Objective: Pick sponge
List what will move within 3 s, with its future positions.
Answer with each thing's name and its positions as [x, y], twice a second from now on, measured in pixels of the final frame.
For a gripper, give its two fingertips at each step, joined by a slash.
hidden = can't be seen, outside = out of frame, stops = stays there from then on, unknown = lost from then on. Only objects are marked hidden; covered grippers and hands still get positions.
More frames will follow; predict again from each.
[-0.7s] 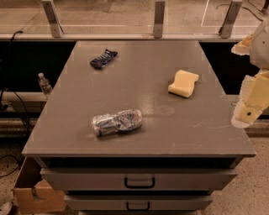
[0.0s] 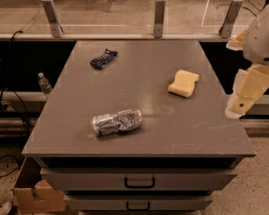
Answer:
robot gripper: [231, 115]/[227, 45] [218, 105]/[221, 45] [205, 94]/[214, 44] [198, 94]/[209, 51] [189, 96]/[202, 59] [183, 97]/[193, 68] [176, 97]/[183, 76]

